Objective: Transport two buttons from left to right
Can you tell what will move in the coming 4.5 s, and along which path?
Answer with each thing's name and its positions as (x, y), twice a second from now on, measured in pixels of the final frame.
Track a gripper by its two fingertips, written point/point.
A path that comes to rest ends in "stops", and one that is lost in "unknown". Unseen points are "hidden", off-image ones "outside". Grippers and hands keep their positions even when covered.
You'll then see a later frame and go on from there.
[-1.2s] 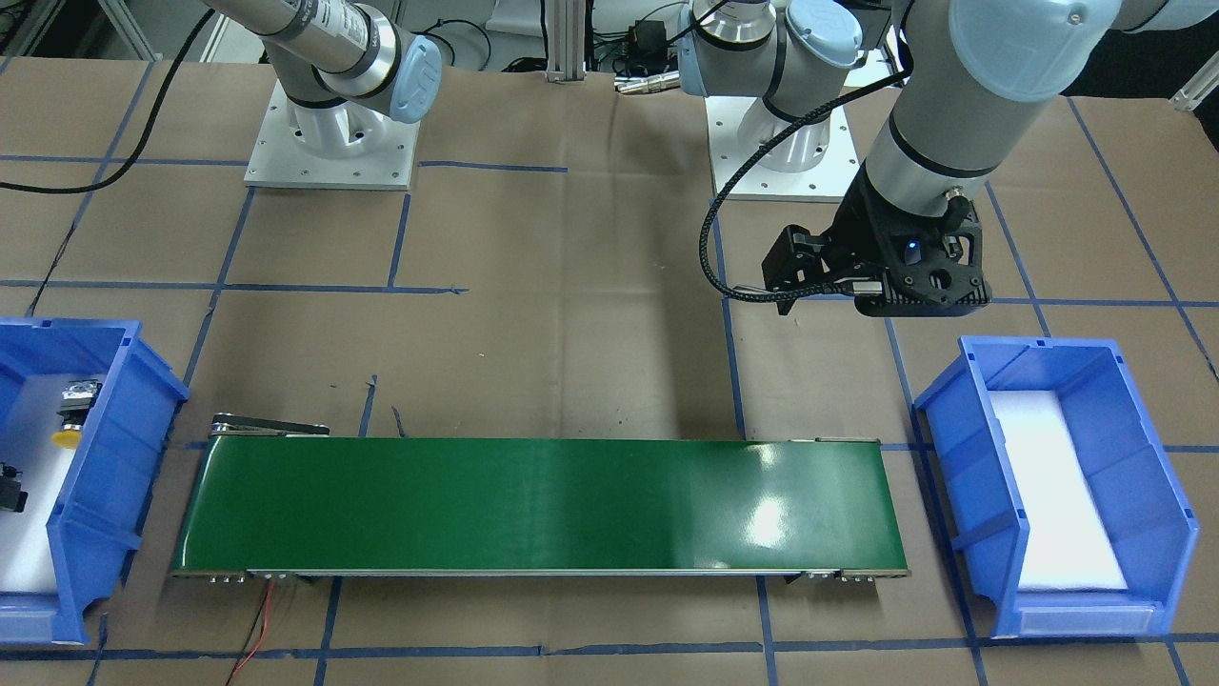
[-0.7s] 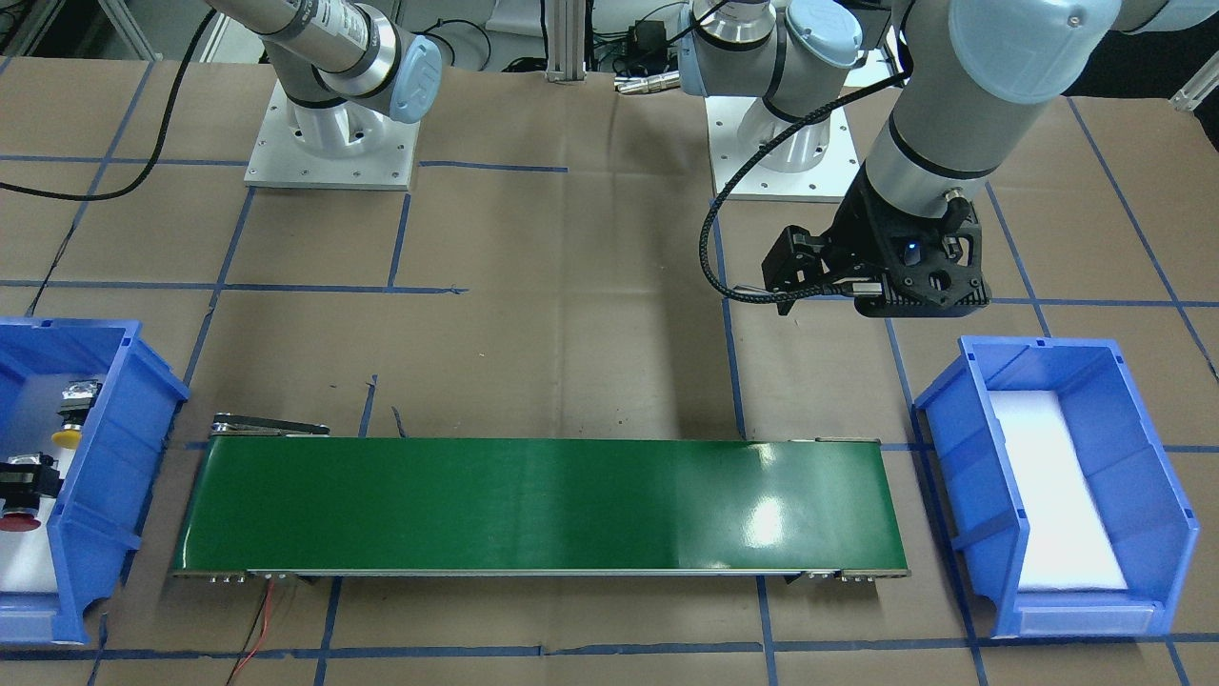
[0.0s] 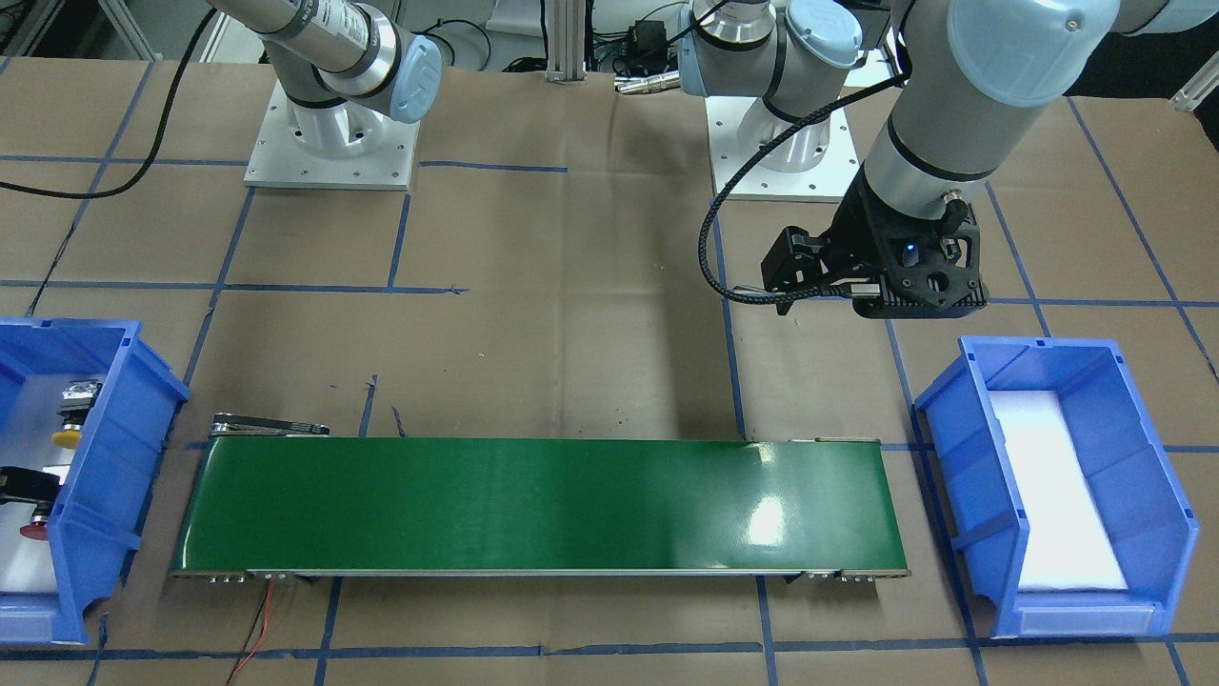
robot's right gripper: (51, 496)/outside outside (30, 385)/outside (255, 290)/(153, 301) (310, 241)/(214, 242) (314, 248)/(216, 242) (339, 243)/(240, 241) stops

